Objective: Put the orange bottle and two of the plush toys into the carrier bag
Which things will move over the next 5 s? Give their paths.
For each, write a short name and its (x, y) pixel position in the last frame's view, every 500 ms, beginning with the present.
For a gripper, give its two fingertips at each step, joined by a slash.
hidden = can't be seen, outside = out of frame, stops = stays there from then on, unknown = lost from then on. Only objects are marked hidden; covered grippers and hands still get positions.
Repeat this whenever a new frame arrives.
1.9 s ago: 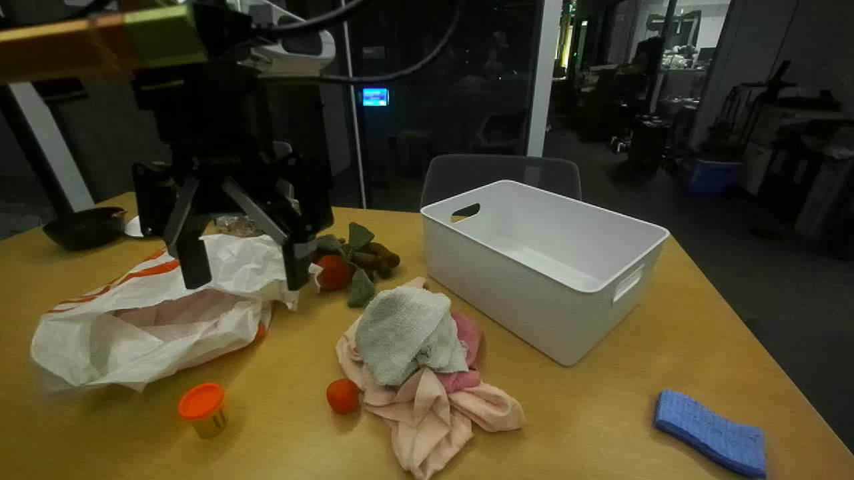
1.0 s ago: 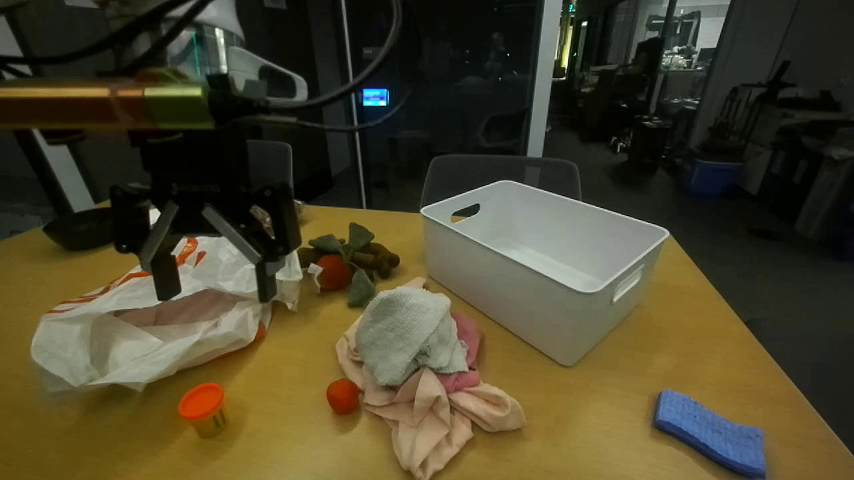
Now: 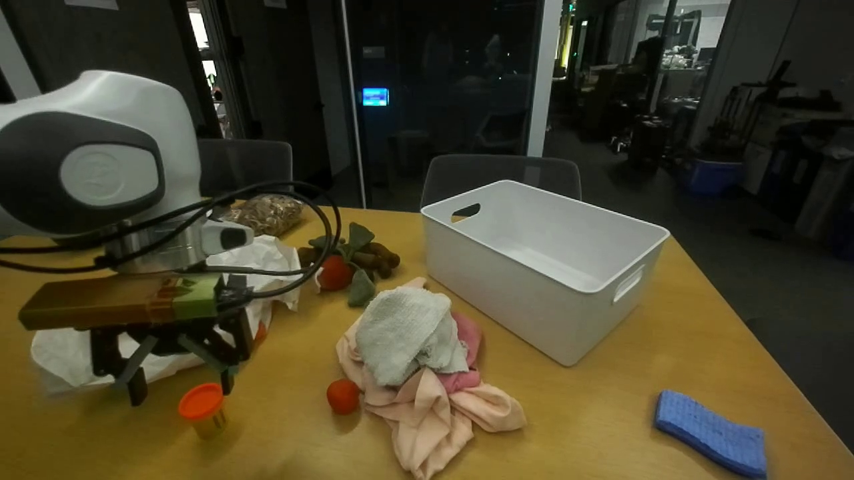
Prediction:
small yellow bottle with orange lid: (204, 409) (204, 409) (204, 409) (204, 400) (216, 341) (189, 292) (159, 316) (150, 326) (155, 337) stops
gripper: (227, 390)/(146, 401) (238, 405)/(160, 419) (233, 415)/(168, 426) (224, 412)/(187, 420) (244, 340)/(211, 352) (212, 293)/(182, 309) (177, 319)/(144, 331) (172, 331)/(140, 342) (195, 318)/(144, 336) (245, 296)/(184, 320) (287, 347)/(218, 363)

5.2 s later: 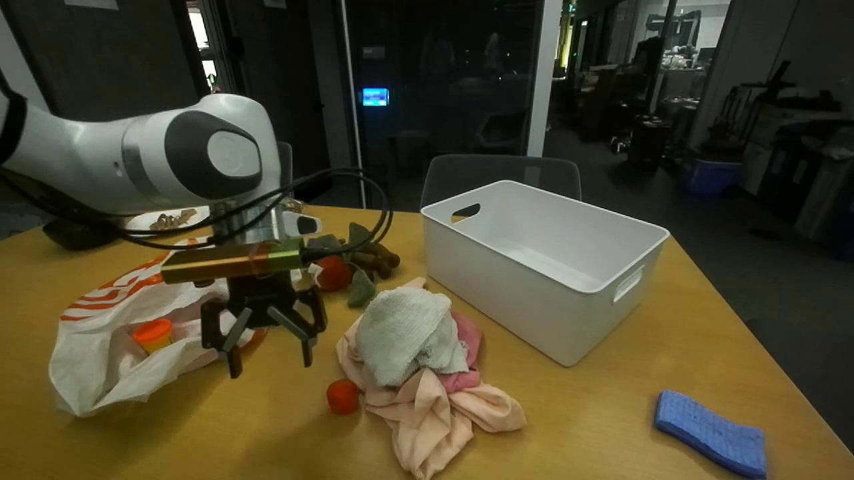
small red plush ball: (343, 396) (342, 396) (335, 396) (310, 381) (249, 333) (201, 303) (185, 299) (199, 319) (202, 333) stops
gripper: (307, 364)/(240, 375) (346, 384)/(287, 389) (352, 403)/(304, 406) (336, 399)/(307, 402) (268, 330)/(238, 342) (222, 300)/(193, 315) (204, 295)/(176, 311) (221, 310)/(189, 327) (225, 285)/(172, 308) (261, 246)/(210, 271) (284, 236)/(229, 259)

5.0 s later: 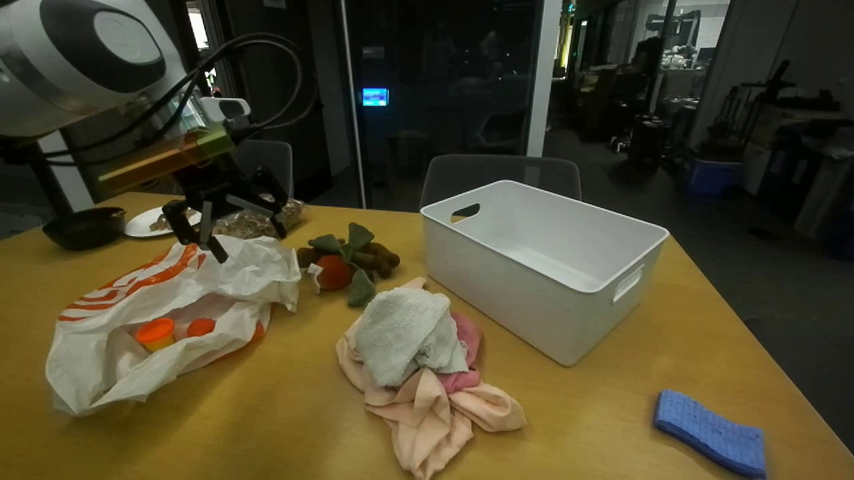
gripper: (284, 236)/(229, 259) (282, 241)/(227, 263) (303, 222)/(254, 241) (359, 214)/(318, 228) (376, 212)/(337, 223) (386, 216)/(348, 227) (411, 220)/(375, 228) (426, 223)/(393, 230) (448, 230)/(415, 236) (452, 237)/(420, 240) (451, 246)/(423, 248)

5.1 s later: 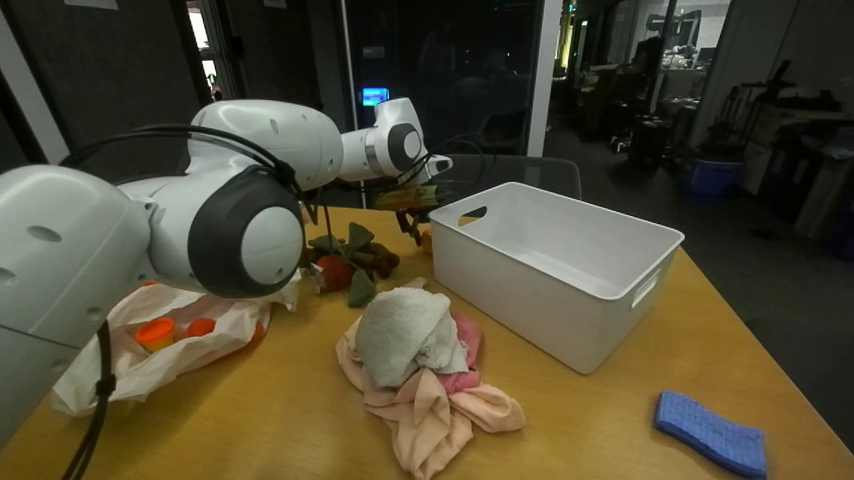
plush orange fruit: (438, 243) (429, 229) (403, 197) (375, 164) (350, 199) (316, 250) (267, 257) (240, 272) (221, 291) (202, 309) (208, 308)
gripper: (450, 245)/(423, 248) (445, 234)/(417, 236) (407, 179)/(375, 184) (393, 159)/(360, 168) (370, 198)/(334, 201) (340, 251)/(299, 254) (290, 259)/(248, 270) (254, 256)/(209, 267) (248, 287)/(201, 296) (227, 307)/(180, 315) (231, 293)/(180, 304)

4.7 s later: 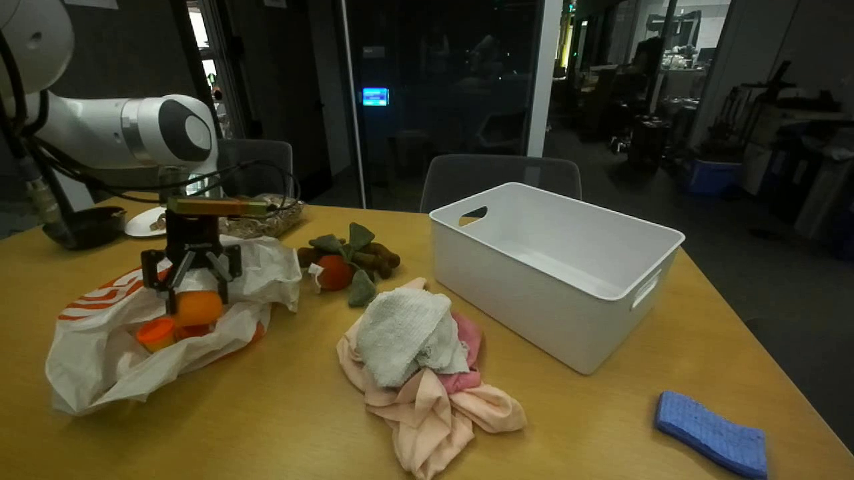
plush orange fruit: (198, 308) (212, 308) (211, 308) (211, 308) (211, 308) (211, 308) (211, 308) (211, 308) (211, 310) (208, 317) (205, 324)
gripper: (223, 305)/(177, 314) (235, 286)/(182, 297) (256, 257)/(206, 269) (284, 253)/(237, 266) (299, 261)/(253, 271) (316, 267)/(270, 272) (311, 272)/(265, 274) (316, 285)/(271, 284) (308, 300)/(275, 296) (297, 303)/(290, 302) (297, 288)/(291, 287)

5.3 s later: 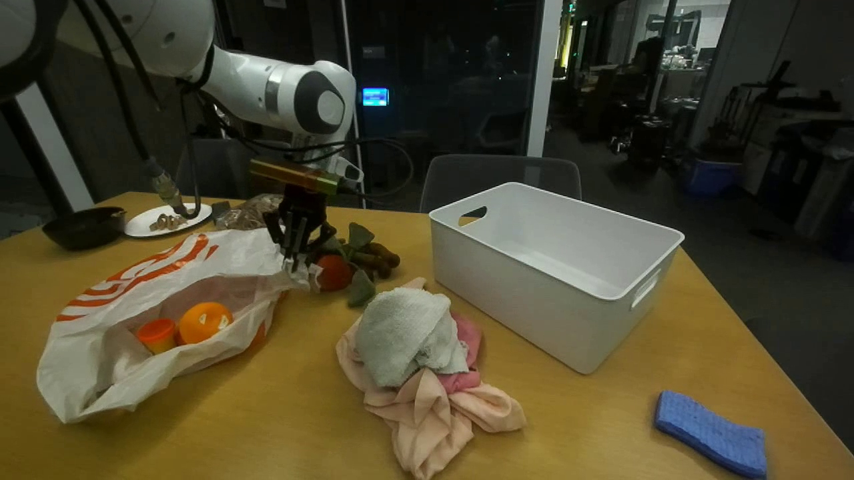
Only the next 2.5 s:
gripper: (294, 273)/(288, 272) (277, 238)/(271, 237) (238, 214)/(232, 214) (225, 218)/(216, 218) (231, 214)/(187, 215) (225, 204)/(161, 207)

